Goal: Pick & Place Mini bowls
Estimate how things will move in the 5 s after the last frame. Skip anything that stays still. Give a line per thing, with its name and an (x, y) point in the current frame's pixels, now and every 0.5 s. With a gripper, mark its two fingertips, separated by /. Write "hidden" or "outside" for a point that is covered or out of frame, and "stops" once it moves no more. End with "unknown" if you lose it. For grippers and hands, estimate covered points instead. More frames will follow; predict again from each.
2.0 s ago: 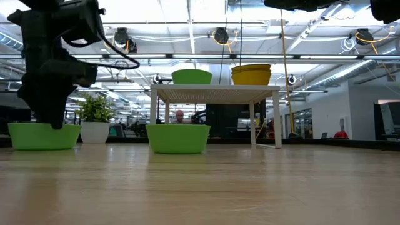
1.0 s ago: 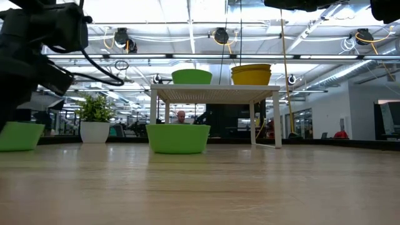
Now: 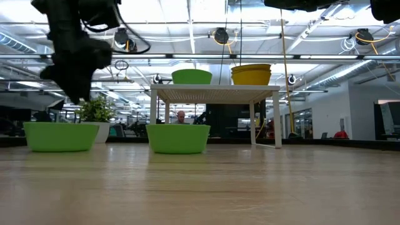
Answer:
green mini bowl: (61, 137) (61, 137) (61, 137) (104, 59) (143, 39) (179, 38) (183, 51) (186, 63) (189, 73) (190, 71) (190, 69)
robot's left gripper: (80, 106)/(88, 102) (38, 124)/(46, 125) (39, 133)/(42, 133) (94, 73)/(94, 73) outside (166, 42)/(166, 42) (173, 68)/(174, 68) (175, 65)/(179, 63) (173, 43)/(180, 37) (176, 66)/(183, 63) (175, 67)/(179, 65)

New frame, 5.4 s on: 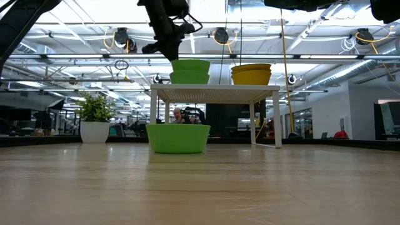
green mini bowl: (178, 139) (178, 139) (178, 139) (178, 139) (178, 139) (178, 139) (178, 139) (177, 139) (174, 120) (171, 96) (168, 72)
robot's left gripper: (177, 65)/(178, 65) (173, 66)/(173, 66) (177, 70)/(177, 70) (172, 65)/(178, 62) (182, 17)/(184, 8) (171, 53)/(161, 50) (171, 110)/(165, 109) (159, 139)/(153, 140) (156, 148)/(149, 150) (155, 148)/(149, 150) (151, 82)/(151, 82)

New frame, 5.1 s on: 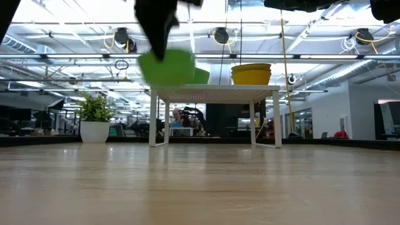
green mini bowl: (189, 74) (189, 74) (189, 75) (189, 75) (189, 75) (189, 75) (188, 74) (185, 74) (181, 75) (178, 75) (178, 75)
green mini bowl: (167, 67) (174, 65) (181, 62) (188, 59) (188, 59) (189, 62) (188, 63) (184, 63) (181, 63) (177, 65) (176, 69)
green mini bowl: (189, 77) (189, 77) (189, 77) (189, 77) (189, 77) (189, 77) (188, 77) (185, 77) (181, 77) (178, 77) (177, 77)
robot's left gripper: (158, 61)/(158, 61) (182, 21)/(182, 21) (191, 46)/(191, 46) (191, 53)/(191, 53) (191, 53)/(192, 53) (190, 54)/(191, 53) (183, 55)/(186, 53) (187, 54)/(187, 54) (186, 53)/(186, 53) (177, 55)/(177, 55) (179, 67)/(179, 67)

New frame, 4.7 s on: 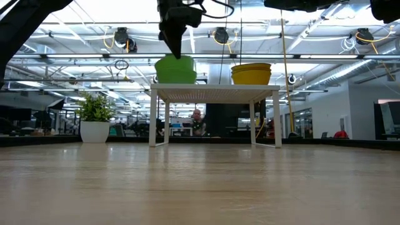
green mini bowl: (177, 75) (179, 75) (187, 75) stops
green mini bowl: (174, 66) (178, 72) (187, 73) stops
green mini bowl: (177, 77) (178, 77) (187, 77) stops
robot's left gripper: (178, 58)/(178, 58) (186, 68)/(186, 67) (194, 65)/(195, 64) (189, 59)/(191, 58) outside (136, 22)/(135, 17) (113, 41)/(111, 37) (102, 46)/(99, 42) (100, 54)/(98, 49) stops
robot's right gripper: (267, 3)/(278, 3) (267, 3)/(279, 3) (267, 3)/(278, 3) (267, 3)/(279, 3) (282, 6)/(295, 6) (277, 3)/(287, 6) (291, 1)/(274, 19) (319, 23)/(305, 37) (330, 43)/(314, 53) (329, 46)/(320, 51) (329, 46)/(320, 51)

